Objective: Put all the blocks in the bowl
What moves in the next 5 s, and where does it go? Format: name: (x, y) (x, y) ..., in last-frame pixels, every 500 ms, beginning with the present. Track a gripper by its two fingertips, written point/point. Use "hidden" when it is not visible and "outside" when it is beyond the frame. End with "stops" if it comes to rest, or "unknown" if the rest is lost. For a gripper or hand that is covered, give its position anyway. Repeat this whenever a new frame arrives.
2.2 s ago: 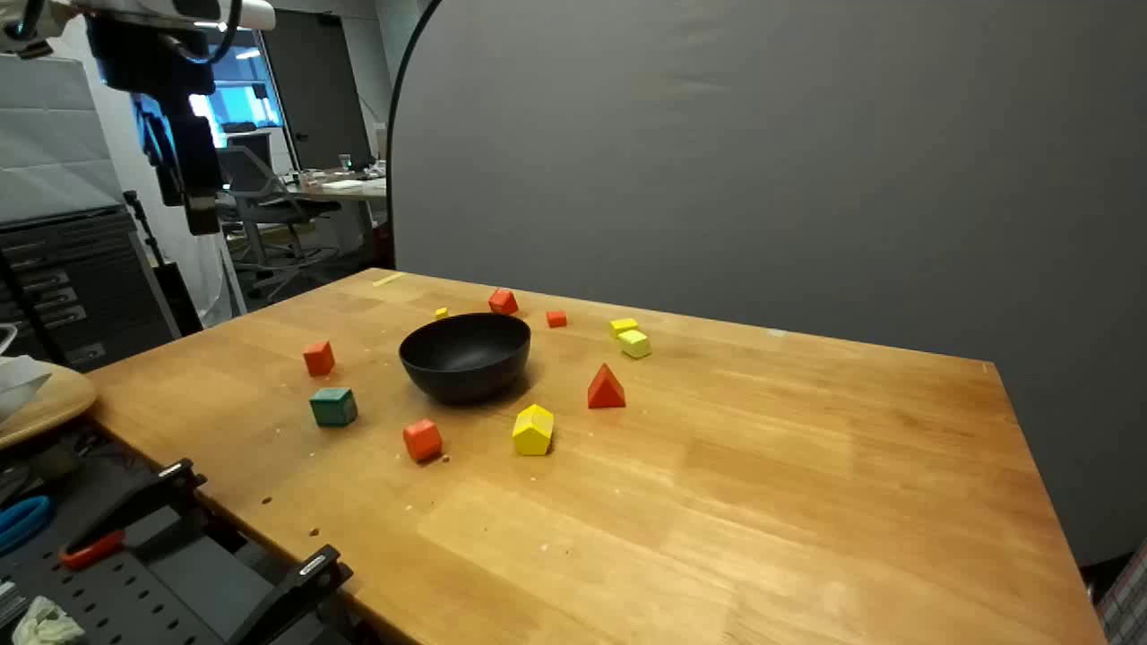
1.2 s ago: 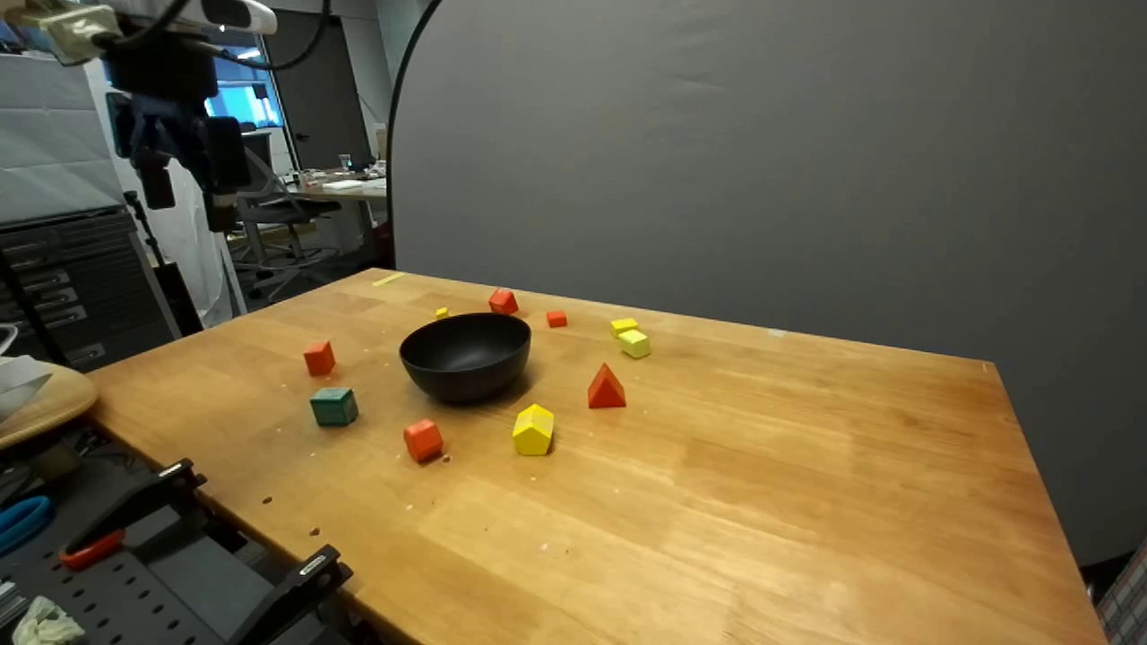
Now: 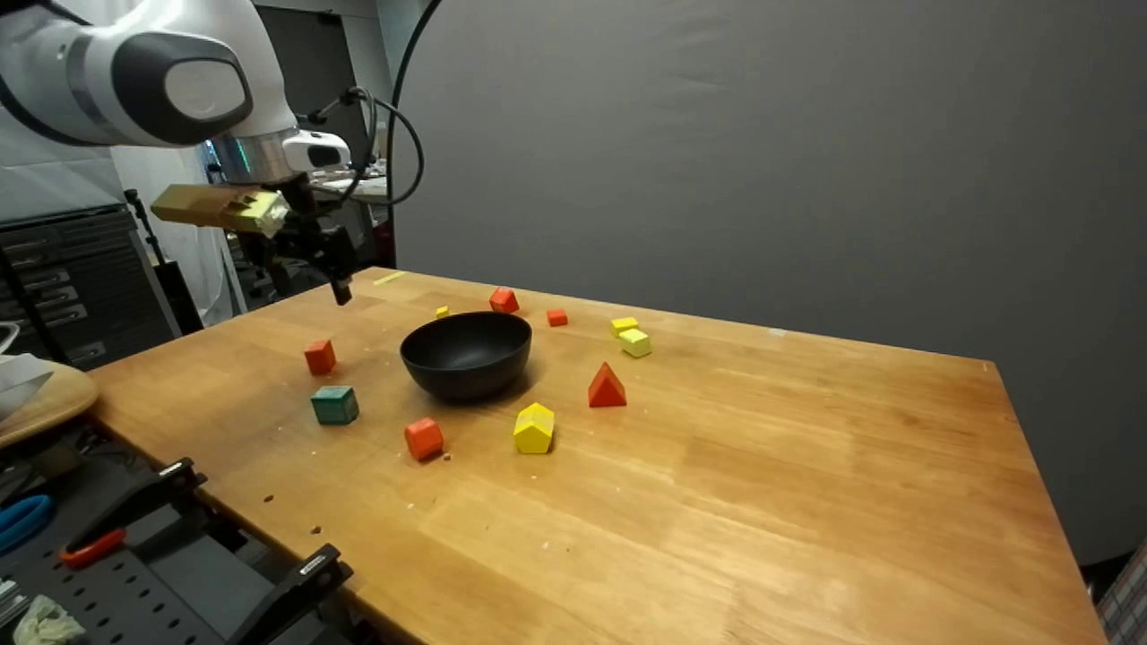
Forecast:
red cube: (319, 358) (319, 358) (319, 358) (348, 331) (376, 305) (431, 274) (450, 319) (460, 363) (487, 364) stops
gripper: (343, 300)/(287, 294) (340, 330)/(285, 324) (345, 349)/(289, 348) (336, 349)/(311, 348) (379, 306)/(363, 302) (447, 246)/(431, 242) (464, 297)/(448, 292) (424, 276)/(390, 260) (440, 205)/(392, 199) (453, 223)/(405, 220) (495, 234)/(449, 236)

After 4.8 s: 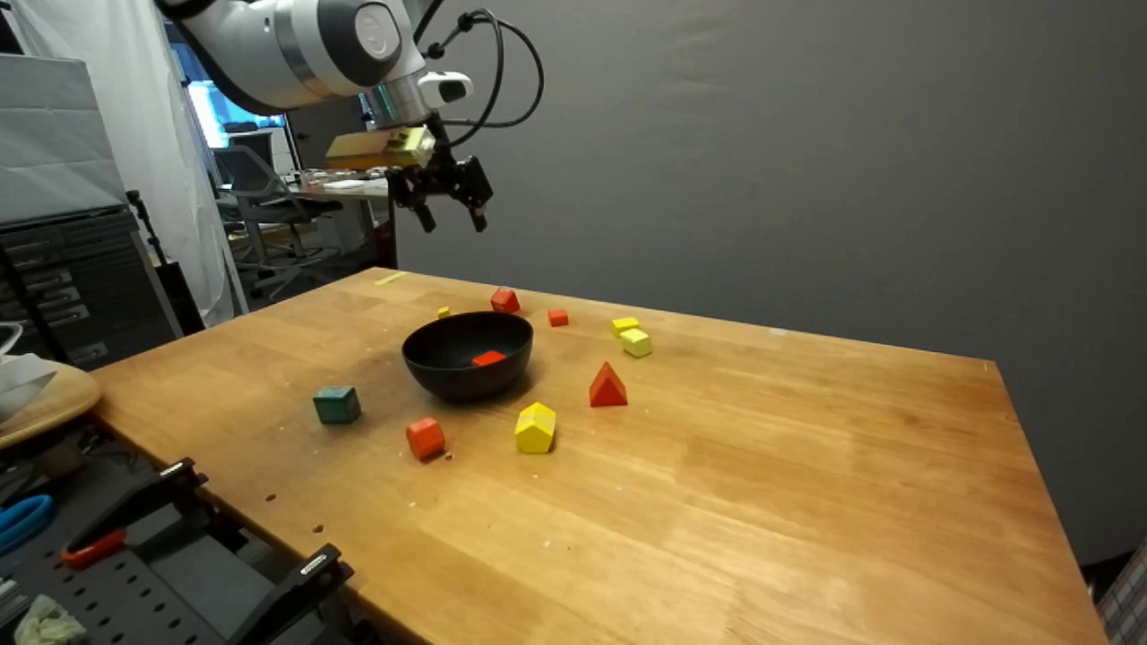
red faceted block: (504, 303) (504, 303) (504, 303) (504, 303) (505, 303) (505, 303) (505, 303) (505, 303) (505, 303) (504, 293) (504, 264)
gripper: (481, 229)/(433, 231) (502, 253)/(459, 253) (531, 286)/(492, 285) (529, 307)/(507, 304) (518, 276)/(515, 276) (522, 264)/(507, 259) (518, 291)/(485, 279) (521, 302)/(490, 289) (515, 307)/(490, 295) (511, 306)/(493, 298) (511, 259)/(491, 253)

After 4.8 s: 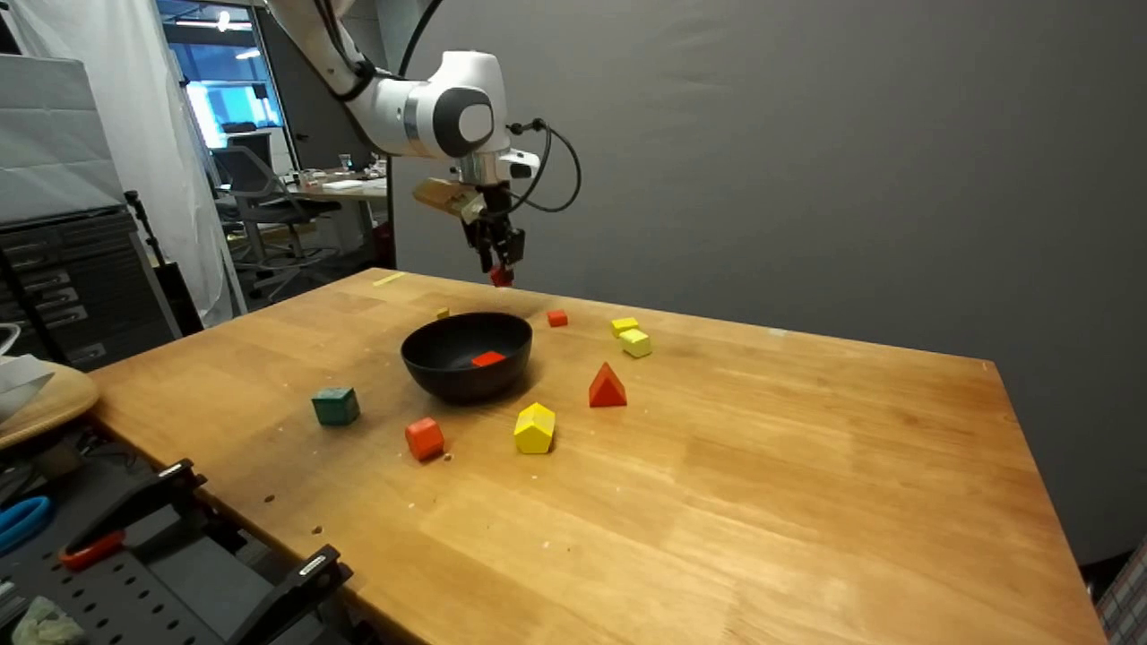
red faceted block: (502, 274) (505, 255) (473, 319) (450, 367) stops
gripper: (508, 281)/(490, 273) (515, 256)/(493, 252) (482, 320)/(459, 312) (482, 317)/(442, 297) (421, 242)/(372, 228) (427, 250)/(376, 240) (458, 291)/(413, 287) (448, 280)/(408, 277) (410, 285)/(369, 287) (432, 304)/(393, 304) (448, 338)/(420, 334)

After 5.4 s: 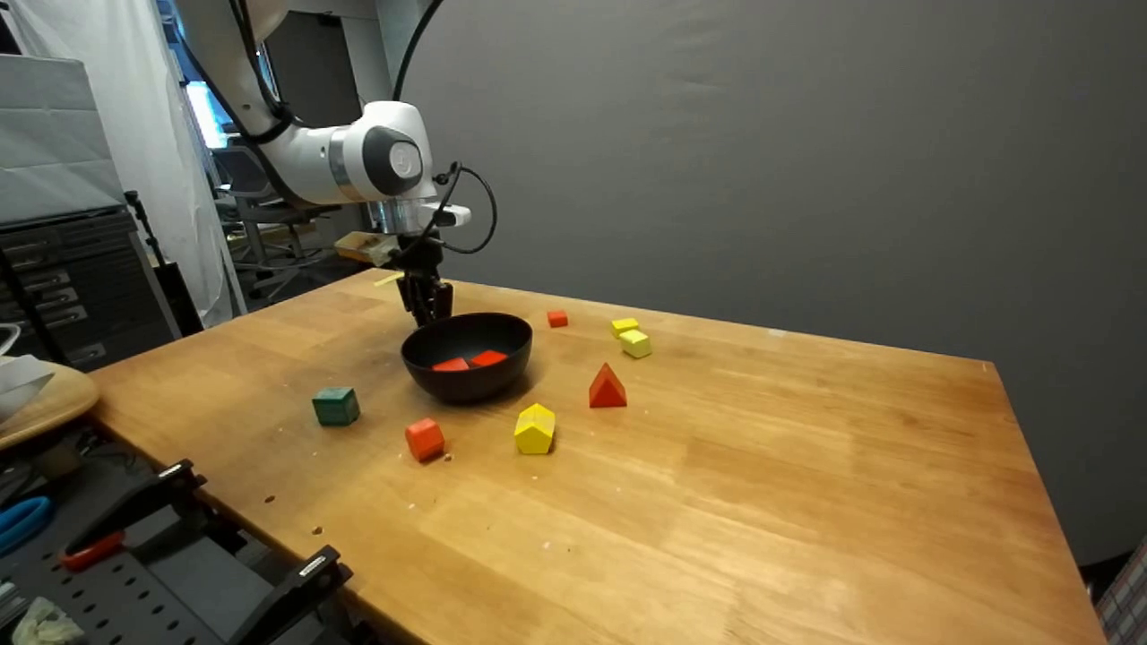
teal green block: hidden (451, 296) (466, 305) (465, 333) (468, 358) stops
small yellow block: hidden (443, 315) (443, 315) (443, 315) (443, 315) (443, 315) (443, 315) (444, 307) (451, 294) (464, 297) hidden
gripper: (440, 341)/(428, 336) (467, 296)/(455, 295) (484, 307)/(471, 308) (462, 329)/(438, 325) (445, 275)/(414, 274) (453, 280)/(418, 276) (458, 314)/(433, 308) (455, 321)/(447, 319) (463, 281)/(454, 280) (479, 324)/(471, 322) (475, 336)/(458, 330)

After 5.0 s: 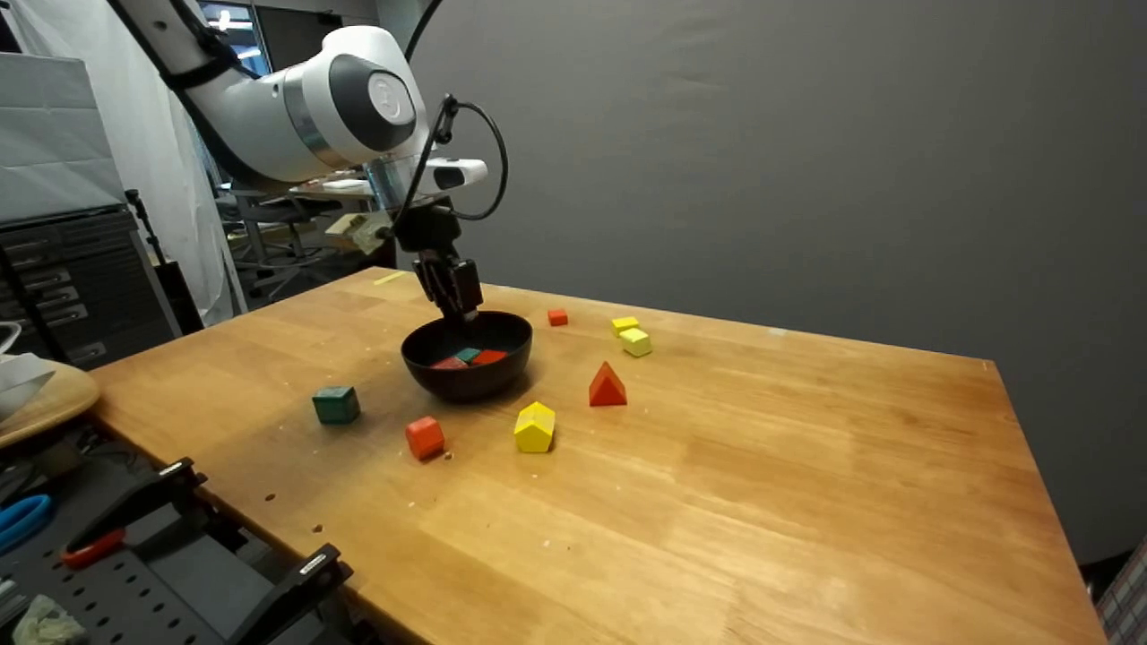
small red block: (557, 319) (557, 319) (557, 319) (557, 319) (556, 319) (542, 304) (519, 291) (485, 328) hidden hidden hidden
gripper: (475, 336)/(458, 330) (504, 265)/(468, 267) (548, 282)/(511, 276) (570, 308)/(535, 299) (570, 322)/(546, 315) (560, 320)/(544, 313) (536, 290)/(519, 286) (487, 345)/(471, 337) (495, 326)/(462, 310) (505, 300)/(469, 286) (573, 282)/(541, 268)

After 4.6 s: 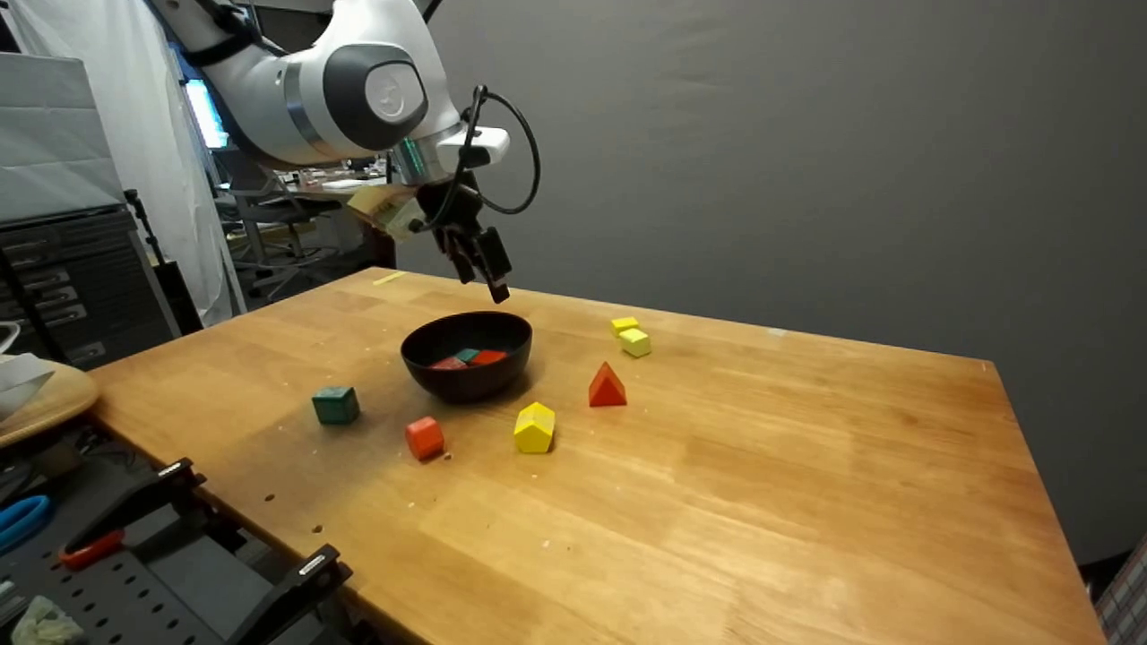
yellow rectangular block: (625, 328) (625, 328) (625, 328) (625, 328) (625, 328) (615, 323) (597, 306) (536, 329) (475, 351) (427, 369) (427, 369)
gripper: (502, 300)/(470, 283) (597, 282)/(563, 271) (646, 297)/(611, 289) (634, 319)/(601, 308) (632, 335)/(599, 322) (629, 329)/(613, 321) (609, 314)/(598, 308) (539, 276)/(528, 270) (429, 301)/(423, 294) (448, 289)/(446, 272) (519, 256)/(508, 244)

